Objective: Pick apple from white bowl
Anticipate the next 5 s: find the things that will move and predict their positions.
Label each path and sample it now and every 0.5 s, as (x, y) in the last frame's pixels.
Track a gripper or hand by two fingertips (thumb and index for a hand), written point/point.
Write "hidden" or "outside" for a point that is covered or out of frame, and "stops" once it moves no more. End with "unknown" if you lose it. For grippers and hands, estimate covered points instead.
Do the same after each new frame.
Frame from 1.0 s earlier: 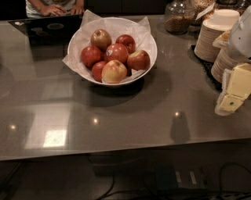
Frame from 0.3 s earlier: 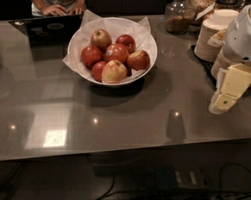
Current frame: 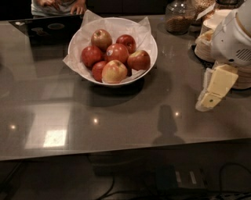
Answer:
robot gripper: (199, 108)/(196, 41) (190, 105)/(187, 41) (186, 101)/(186, 37) (173, 88)/(177, 33) (162, 77)/(167, 34) (154, 74)/(160, 32) (149, 71)/(154, 33) (145, 69)/(150, 35) (141, 67)/(146, 37) (139, 67)/(143, 41) (135, 68)/(140, 45)
human hand on the left: (56, 6)/(59, 9) (40, 10)/(37, 13) (10, 18)/(4, 24) (2, 27)/(0, 30) outside outside outside outside outside outside outside

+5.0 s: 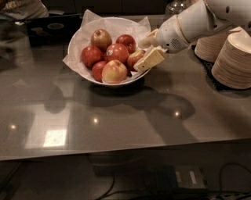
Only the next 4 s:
red-yellow apple: (138, 61) (138, 61) (138, 61) (138, 61) (138, 61) (138, 61) (140, 56) (142, 48) (140, 39)
robot gripper: (135, 68)/(140, 45) (134, 68)/(138, 47) (134, 70)/(137, 50) (133, 72)/(137, 52) (132, 73)/(137, 54) (131, 73)/(136, 54) (134, 69)/(138, 49) (136, 62)/(140, 40) (137, 56)/(138, 30)
human hand on the left: outside (48, 10)/(52, 13) outside outside outside (58, 10)/(61, 14) stops
human hand on the right: outside (65, 9)/(71, 12) (69, 10)/(74, 13) (72, 12)/(76, 14) (72, 13)/(75, 14) (70, 14)/(74, 14) stops

